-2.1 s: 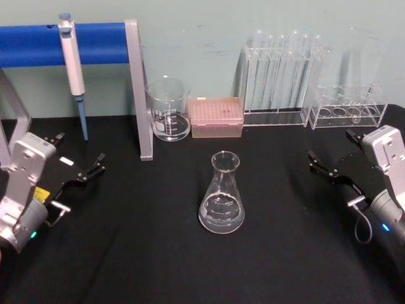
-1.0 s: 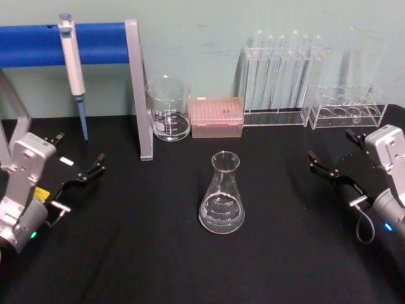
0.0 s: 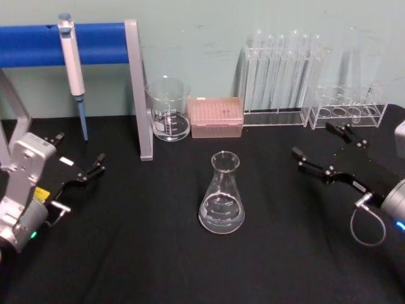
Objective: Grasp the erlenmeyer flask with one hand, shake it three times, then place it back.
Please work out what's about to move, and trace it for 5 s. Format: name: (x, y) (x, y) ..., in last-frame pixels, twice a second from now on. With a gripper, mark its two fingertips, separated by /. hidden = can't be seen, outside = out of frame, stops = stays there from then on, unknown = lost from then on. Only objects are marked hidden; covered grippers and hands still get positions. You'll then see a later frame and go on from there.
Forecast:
robot's right gripper: (298, 152)/(330, 126) (276, 170)/(303, 140) (254, 189)/(276, 156) (243, 189)/(264, 159) (231, 188)/(250, 158) (219, 186)/(237, 156) (214, 185)/(231, 156) (212, 184)/(229, 155) (212, 184)/(229, 155) (213, 184)/(230, 155) (214, 180)/(227, 157)

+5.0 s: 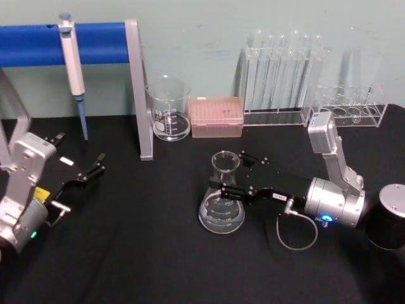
glass erlenmeyer flask: (222, 196) (224, 187) (225, 177) (227, 167) (246, 118) (265, 117) (246, 128) (222, 138) (258, 130) (294, 122) (310, 117)
robot's right gripper: (214, 180)/(227, 157) (217, 175)/(225, 162) (217, 175)/(225, 162) (223, 145)/(233, 133) (249, 88)/(264, 79) (270, 90)/(287, 83) (253, 100)/(269, 91) (198, 121)/(210, 107) (191, 124)/(203, 110) (270, 92)/(286, 82) (322, 91)/(340, 83)

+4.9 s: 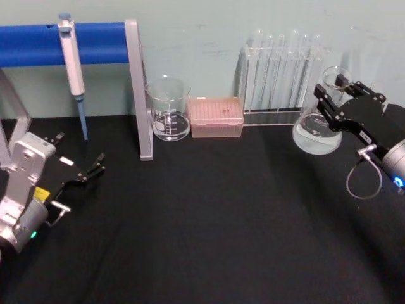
glass erlenmeyer flask: (322, 115) (260, 126) (222, 132) (221, 130) (272, 116) (279, 120) (229, 137) (212, 149) (215, 159) (222, 173) (227, 185)
robot's right gripper: (322, 90)/(340, 82) (269, 98)/(285, 88) (199, 117)/(211, 103) (206, 112)/(218, 99) (284, 86)/(300, 76) (293, 89)/(309, 80) (218, 117)/(230, 104) (207, 125)/(219, 111) (211, 136)/(222, 121) (220, 154)/(230, 139) (222, 165)/(231, 151)

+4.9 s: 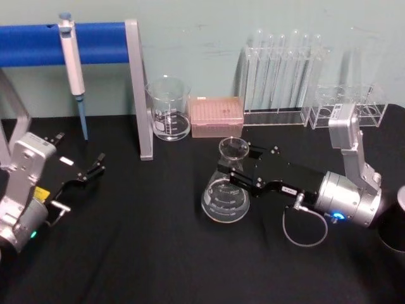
glass erlenmeyer flask: (228, 184) (224, 191) (223, 198) (223, 201) (222, 203) (221, 203) (221, 203) (221, 204) stops
robot's right gripper: (223, 163)/(232, 149) (219, 171)/(227, 156) (217, 178)/(225, 164) (217, 182)/(224, 167) (216, 183)/(224, 169) (216, 183)/(223, 169) (216, 183)/(223, 169) (215, 184)/(224, 167) (212, 192)/(229, 161) stops

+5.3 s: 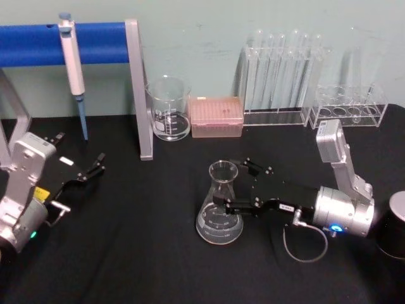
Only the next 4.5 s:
robot's right gripper: (217, 196)/(232, 165) (247, 219)/(259, 184) (289, 152)/(314, 127) (286, 123)/(320, 107) (276, 145)/(310, 132) (274, 154)/(307, 142) stops

